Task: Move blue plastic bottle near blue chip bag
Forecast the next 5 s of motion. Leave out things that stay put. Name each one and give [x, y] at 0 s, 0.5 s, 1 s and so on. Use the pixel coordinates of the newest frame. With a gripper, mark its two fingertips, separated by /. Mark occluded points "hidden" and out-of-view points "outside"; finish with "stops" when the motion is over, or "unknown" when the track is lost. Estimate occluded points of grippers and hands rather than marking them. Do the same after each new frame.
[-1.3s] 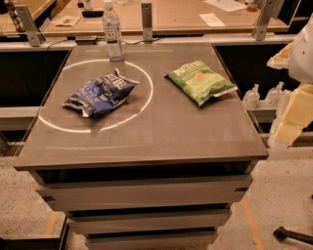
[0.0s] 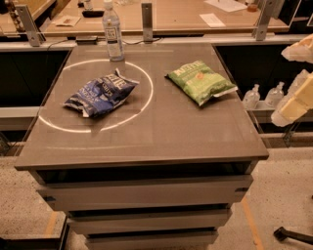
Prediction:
white robot gripper with yellow fingers: [275, 121]/[283, 53] [260, 94]/[278, 34] [240, 67]/[269, 17] [223, 51]/[256, 12] [203, 42]/[239, 9] [180, 37]/[217, 5] [158, 38]/[196, 7] [139, 38]/[179, 11] [126, 34]/[158, 17] [120, 36]/[148, 18] [116, 39]/[147, 18]

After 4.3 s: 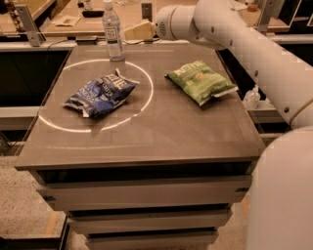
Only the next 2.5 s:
white robot gripper with yellow fingers: [121, 35]/[149, 19] [117, 38]/[148, 18] [114, 43]/[145, 20] [112, 50]/[141, 23] [111, 44]/[138, 13] [112, 41]/[139, 8]

